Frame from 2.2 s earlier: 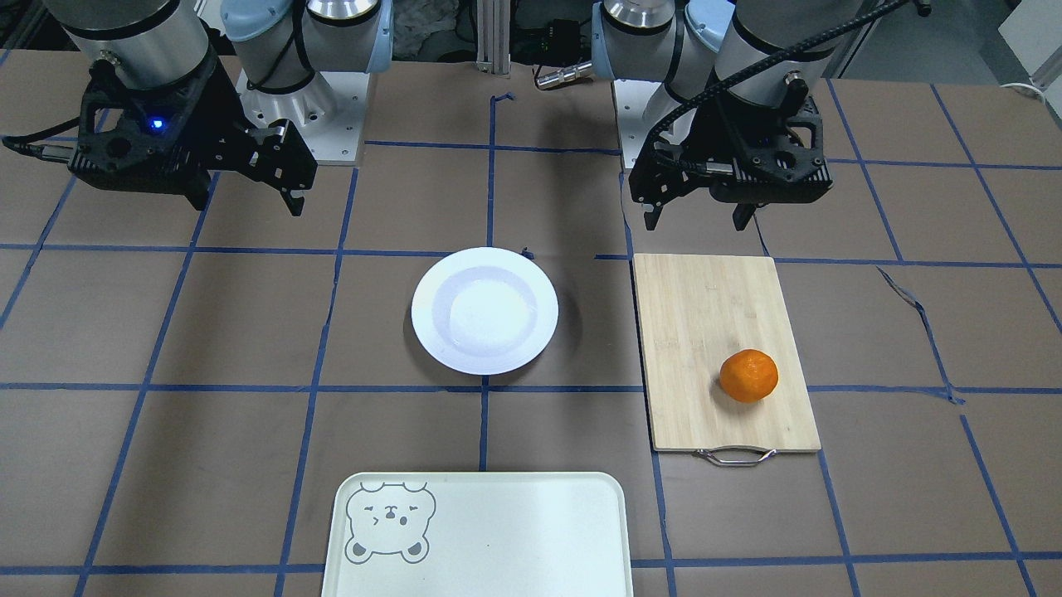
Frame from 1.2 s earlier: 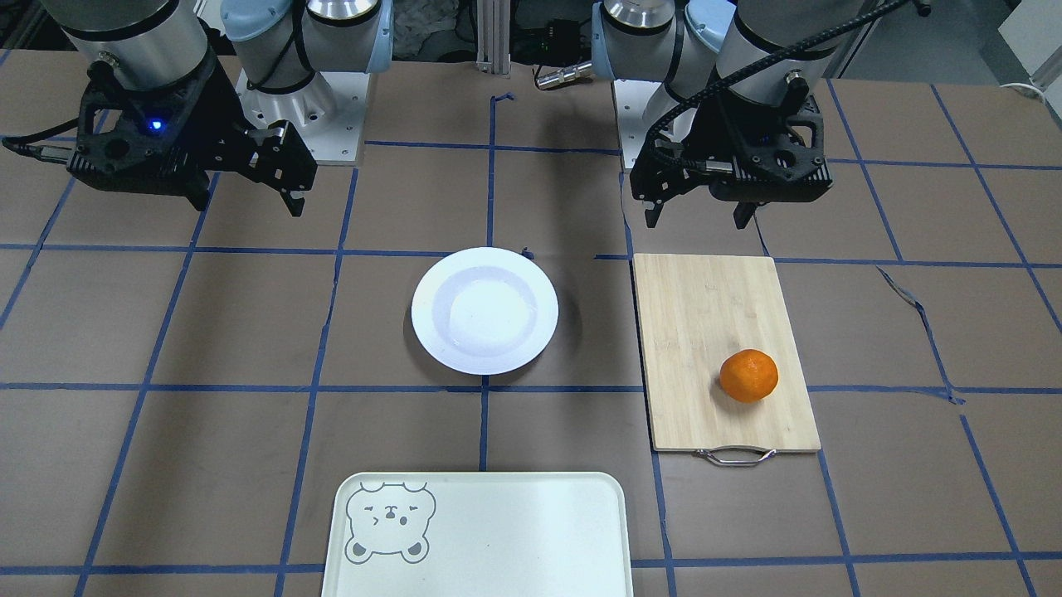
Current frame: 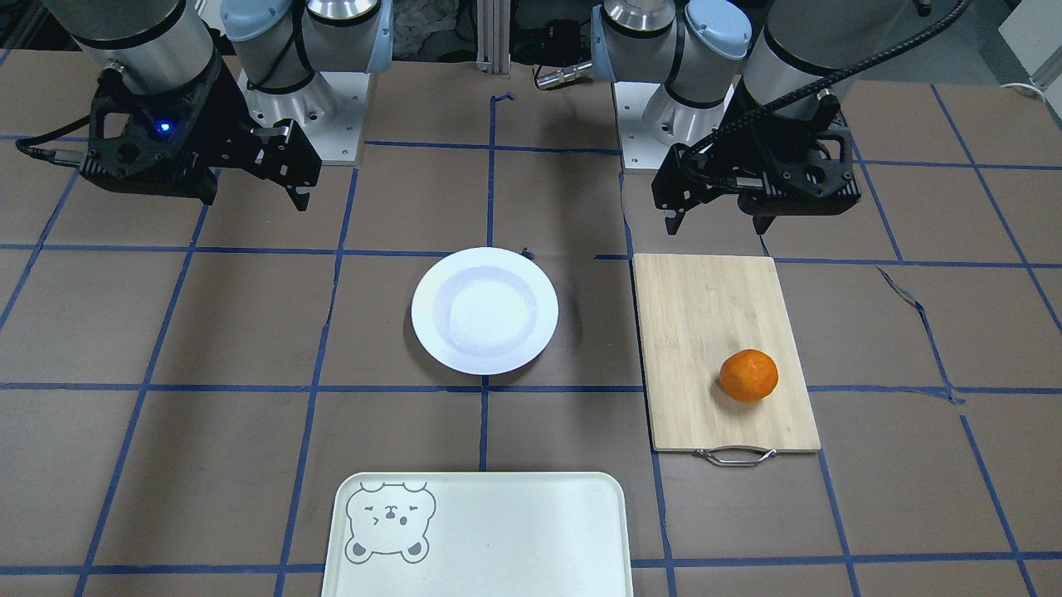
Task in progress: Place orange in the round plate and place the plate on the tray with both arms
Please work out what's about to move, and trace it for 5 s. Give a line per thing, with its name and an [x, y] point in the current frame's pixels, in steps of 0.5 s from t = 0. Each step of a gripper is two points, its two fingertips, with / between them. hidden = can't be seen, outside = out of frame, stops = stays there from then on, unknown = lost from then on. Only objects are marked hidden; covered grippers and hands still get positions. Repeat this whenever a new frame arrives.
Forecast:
orange: [748, 376] [748, 376] [748, 376] [748, 376] [748, 376] [749, 377] [754, 380] [724, 369] [637, 337] [550, 305] [518, 299]
robot's left gripper: [753, 228]/[674, 228] [767, 255]/[688, 254] [781, 334]/[711, 338] [787, 360]/[733, 378] [776, 358]/[729, 381] [771, 366]/[726, 387] [770, 371]/[730, 387] [775, 374]/[729, 386] [706, 350]/[653, 349] [589, 316]/[538, 309] [527, 300]/[479, 292]
robot's right gripper: [302, 204]/[217, 199] [303, 204]/[218, 199] [304, 206]/[220, 201] [306, 209]/[223, 205] [316, 212]/[236, 209] [319, 213]/[239, 210] [318, 213]/[239, 210] [318, 213]/[239, 210] [307, 215]/[228, 212] [299, 217]/[219, 214] [274, 221]/[195, 216]

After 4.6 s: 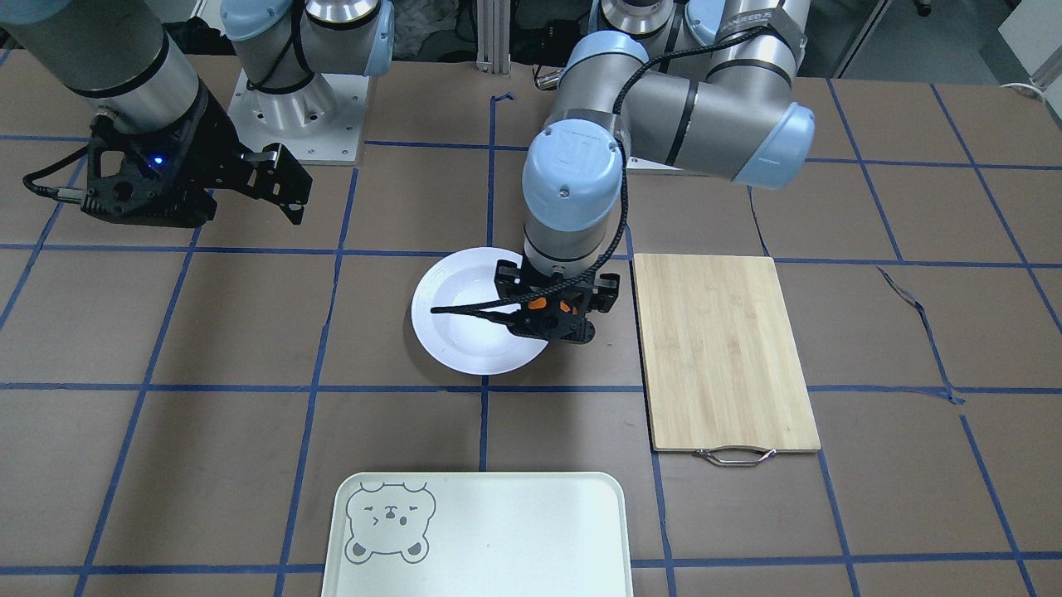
orange: [541, 302] [515, 298] [491, 295] stops
robot's left gripper: [581, 312]/[530, 306] [522, 299]/[475, 291] [515, 296]/[471, 288] [512, 300]/[469, 293] [518, 302]/[462, 293] [548, 273]/[482, 265] [645, 241]/[569, 235] [750, 241]/[671, 236] [778, 239]/[697, 234] stops
robot's right gripper: [297, 218]/[218, 214] [270, 222]/[192, 216] [264, 221]/[185, 217] [266, 216]/[188, 212] [265, 217]/[188, 213] [271, 229]/[199, 232] [305, 247]/[249, 262] [347, 278]/[306, 300] [383, 297]/[356, 319] [398, 310]/[374, 332] [417, 313]/[390, 336]

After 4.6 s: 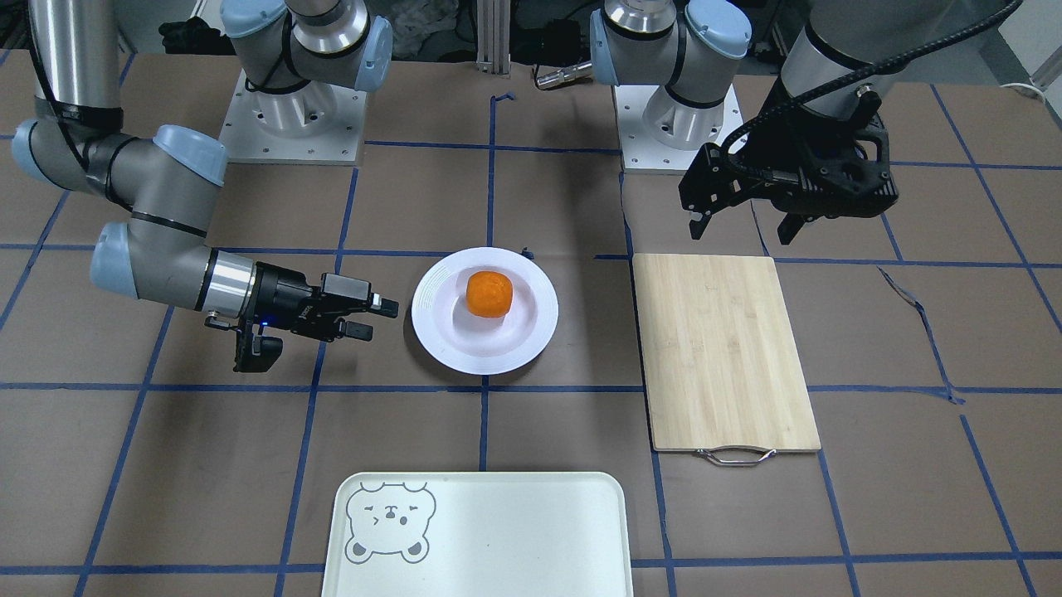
orange: [488, 294] [488, 294] [488, 294] [488, 294] [490, 294] [492, 295] [492, 308] [489, 334] [487, 361] [479, 426] [470, 506]
white round plate: [484, 310] [484, 310] [484, 310] [485, 310] [485, 310] [486, 310] [487, 320] [489, 339] [491, 359] [486, 425] [478, 508]
robot's right gripper: [399, 311]/[376, 333] [418, 313]/[391, 336] [439, 317]/[406, 339] [446, 317]/[414, 338] [454, 315]/[425, 334] [450, 322]/[436, 331] [443, 328]/[440, 330] [441, 334]/[437, 336] [440, 359]/[436, 362] [429, 435]/[426, 438] [419, 529]/[416, 530]

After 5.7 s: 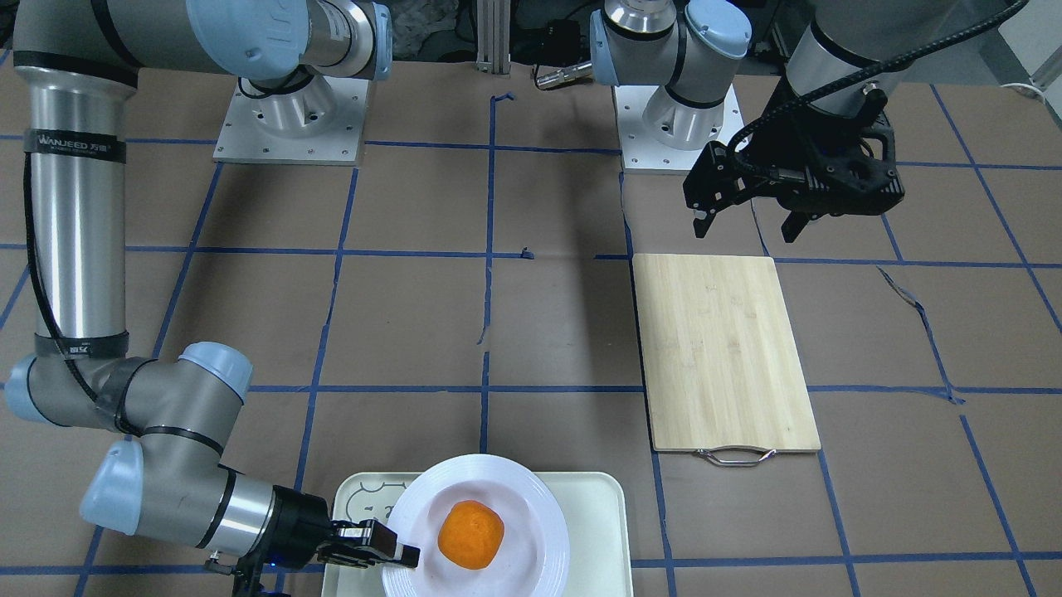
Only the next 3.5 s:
robot's right gripper: [420, 559]/[416, 560] [422, 559]/[417, 560] [420, 559]/[397, 561] [387, 550]/[340, 551] [336, 463]/[275, 457] [287, 341]/[212, 331] [265, 250]/[183, 237] [275, 204]/[189, 192]

